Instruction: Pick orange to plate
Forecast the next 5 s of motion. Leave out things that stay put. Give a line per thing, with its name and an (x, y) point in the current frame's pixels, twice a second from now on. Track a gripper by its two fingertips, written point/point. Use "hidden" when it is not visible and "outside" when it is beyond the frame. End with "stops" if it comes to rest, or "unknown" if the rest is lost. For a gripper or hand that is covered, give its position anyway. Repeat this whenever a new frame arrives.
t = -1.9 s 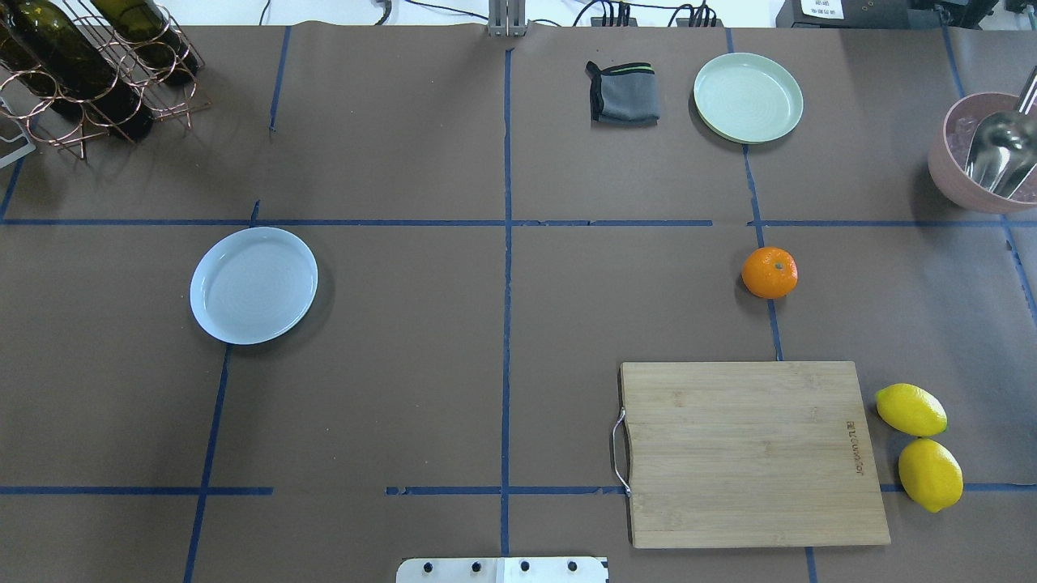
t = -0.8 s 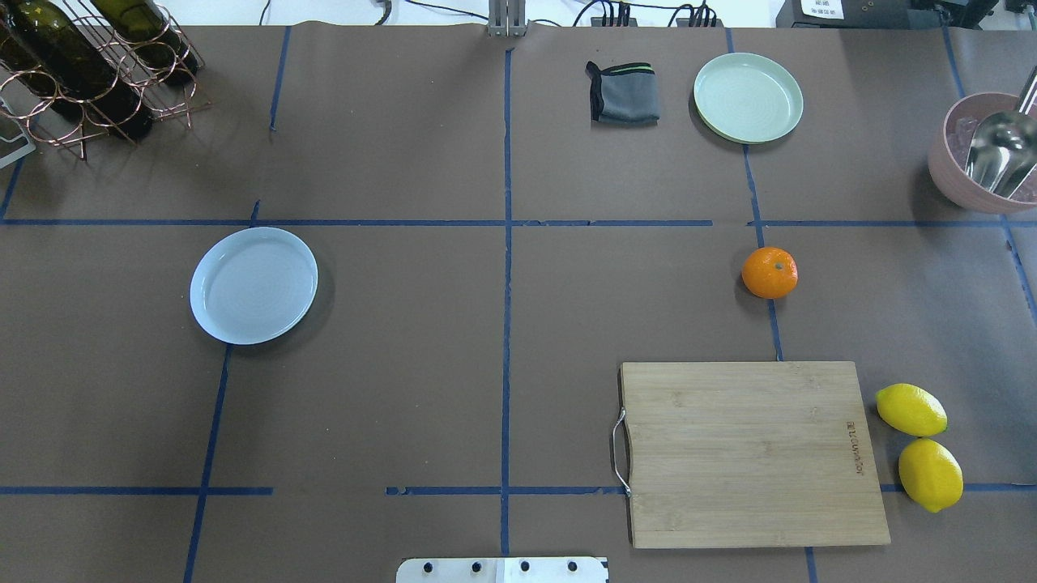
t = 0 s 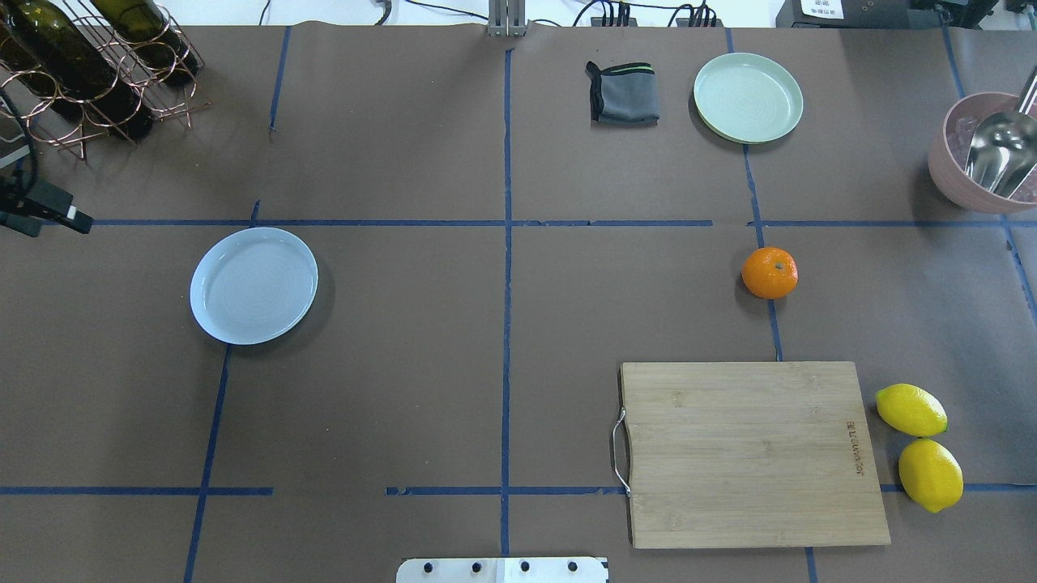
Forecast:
light blue plate: (254, 285) (254, 285) (254, 285) (254, 285) (259, 289) (321, 280) (450, 275) (502, 291) (509, 303) stops
robot's left gripper: (38, 231)/(88, 228) (139, 267)/(179, 269) (167, 280)/(205, 282) (178, 290)/(211, 292) (197, 293)/(203, 294) (248, 278)/(250, 278) (385, 282)/(386, 282) (443, 302)/(444, 301) (446, 309)/(459, 306) (413, 296)/(464, 281) (403, 299)/(454, 283)
robot's right gripper: outside outside outside outside outside outside outside outside outside (943, 242)/(990, 222) (812, 243)/(865, 230)

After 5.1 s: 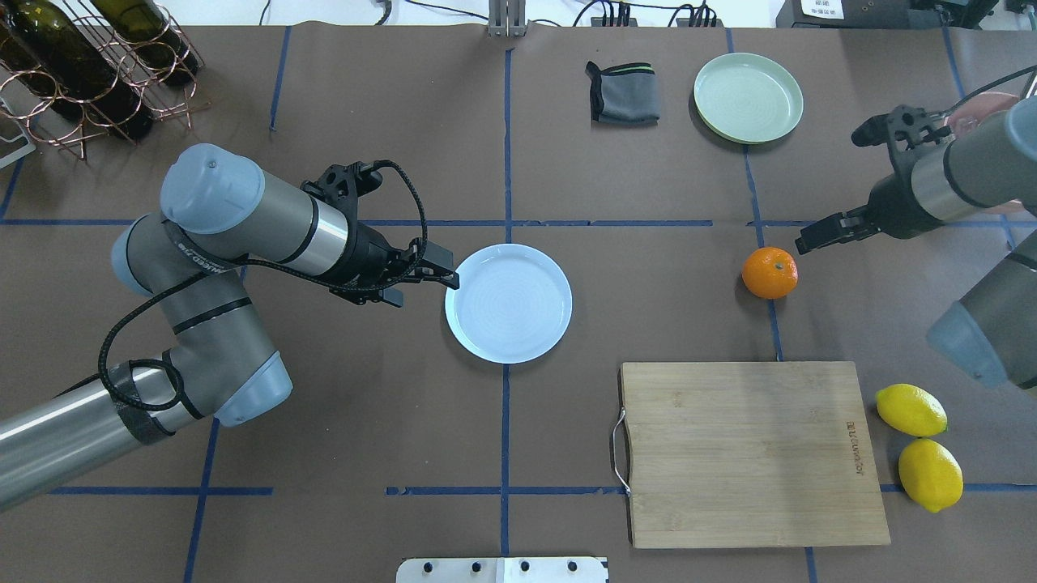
orange: (770, 272) (770, 272) (770, 272) (770, 272) (770, 272) (771, 272) (773, 272) (706, 257) (591, 261) (524, 283) (510, 293)
robot's left gripper: (403, 299)/(454, 284) (403, 301)/(454, 285) (404, 300)/(455, 284) (404, 299)/(456, 282) (404, 298)/(456, 282) (403, 298)/(454, 281) (398, 299)/(449, 282) (393, 301)/(445, 285) (371, 307)/(422, 290) (349, 312)/(399, 295) (348, 313)/(398, 296)
robot's right gripper: (800, 247)/(853, 234) (767, 268)/(822, 257) (755, 271)/(810, 263) (750, 273)/(805, 264) (742, 271)/(796, 262) (742, 273)/(797, 264) (744, 277)/(795, 269) (711, 258)/(758, 253) (557, 259)/(607, 267) (489, 276)/(538, 287) (487, 289)/(535, 299)

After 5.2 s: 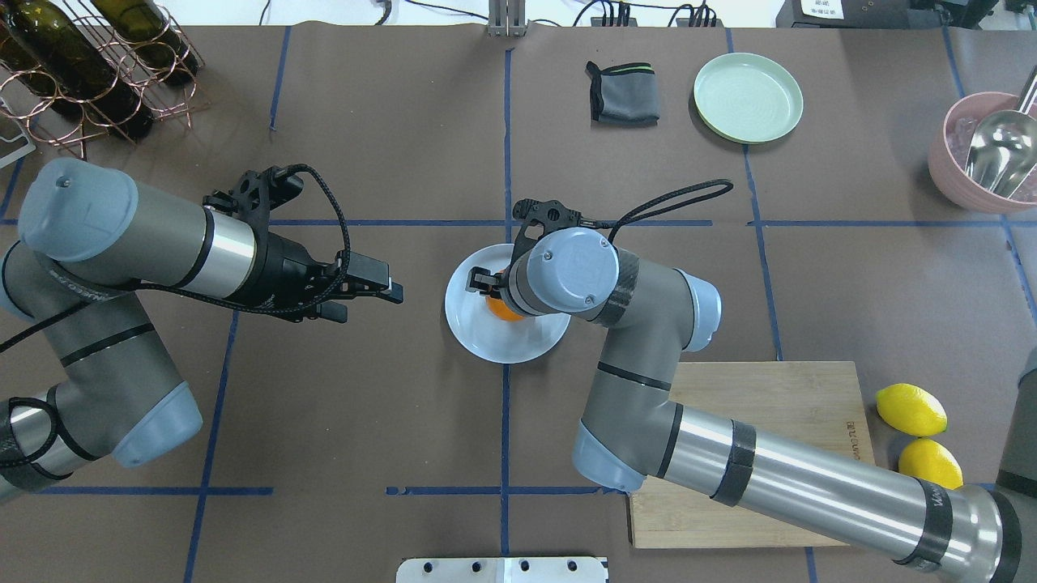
robot's left gripper: (348, 313)/(399, 296) (348, 313)/(399, 296) (304, 297)/(354, 280) (142, 285)/(192, 290) outside outside outside outside outside outside outside
robot's right gripper: (487, 289)/(535, 300) (477, 279)/(533, 292) (551, 235)/(610, 252) (800, 200)/(859, 204) (1021, 207)/outside outside outside outside outside outside outside

